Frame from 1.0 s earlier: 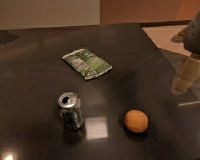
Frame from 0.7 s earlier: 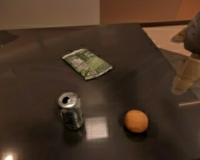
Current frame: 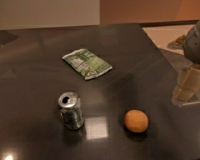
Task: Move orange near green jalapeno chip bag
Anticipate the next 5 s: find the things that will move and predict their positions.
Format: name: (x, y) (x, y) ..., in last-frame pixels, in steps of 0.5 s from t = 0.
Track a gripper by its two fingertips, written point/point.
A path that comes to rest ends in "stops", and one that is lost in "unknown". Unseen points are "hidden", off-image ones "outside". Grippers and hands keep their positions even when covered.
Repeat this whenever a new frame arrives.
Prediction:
orange: (136, 121) (136, 121) (136, 121) (136, 121) (136, 121) (137, 121) (137, 121) (134, 102) (131, 84) (123, 68) (118, 65)
robot gripper: (167, 46)/(176, 103) (153, 63)/(169, 123) (143, 75)/(162, 137) (136, 84)/(156, 147) (128, 94)/(150, 157) (129, 101)/(143, 145) (129, 108)/(137, 133) (127, 91)/(133, 113) (126, 74)/(130, 93) (119, 60)/(121, 77) (115, 57)/(117, 73)

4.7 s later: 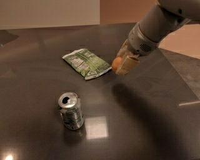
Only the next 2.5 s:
orange: (120, 65) (117, 64) (116, 65) (115, 68) (115, 70) (114, 70)
robot gripper: (117, 57)/(119, 74) (114, 56)/(115, 72) (112, 57)/(114, 73) (112, 60)/(113, 75) (112, 62)/(113, 77) (112, 62)/(113, 77)

